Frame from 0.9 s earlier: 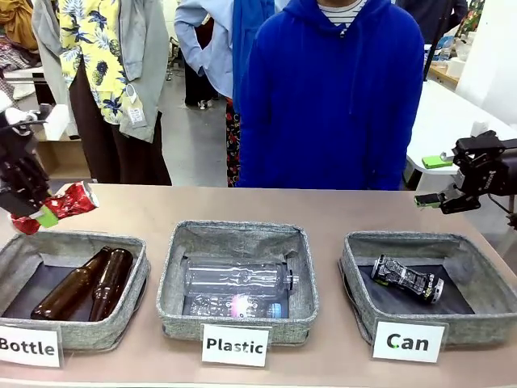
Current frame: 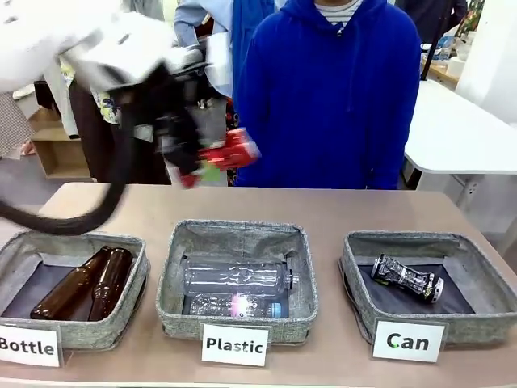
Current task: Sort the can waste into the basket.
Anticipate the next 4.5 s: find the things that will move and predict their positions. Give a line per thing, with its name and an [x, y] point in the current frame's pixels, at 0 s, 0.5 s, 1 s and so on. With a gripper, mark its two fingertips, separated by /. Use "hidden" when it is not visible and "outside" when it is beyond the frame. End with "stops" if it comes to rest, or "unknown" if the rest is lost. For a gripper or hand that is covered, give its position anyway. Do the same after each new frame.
crushed red can: [219, 158] [279, 193] [340, 228] [401, 263] [407, 307] stops
robot's left gripper: [222, 179]/[222, 162] [387, 234]/[379, 218] [416, 253]/[407, 237] [415, 254]/[403, 231] [421, 250]/[403, 216] [355, 192]/[340, 164] [196, 139]/[191, 134] [93, 169]/[98, 180] [98, 166]/[104, 175] [96, 166]/[102, 175]
robot's right gripper: outside outside outside outside outside outside [424, 198]/[418, 174] [443, 188]/[462, 144] stops

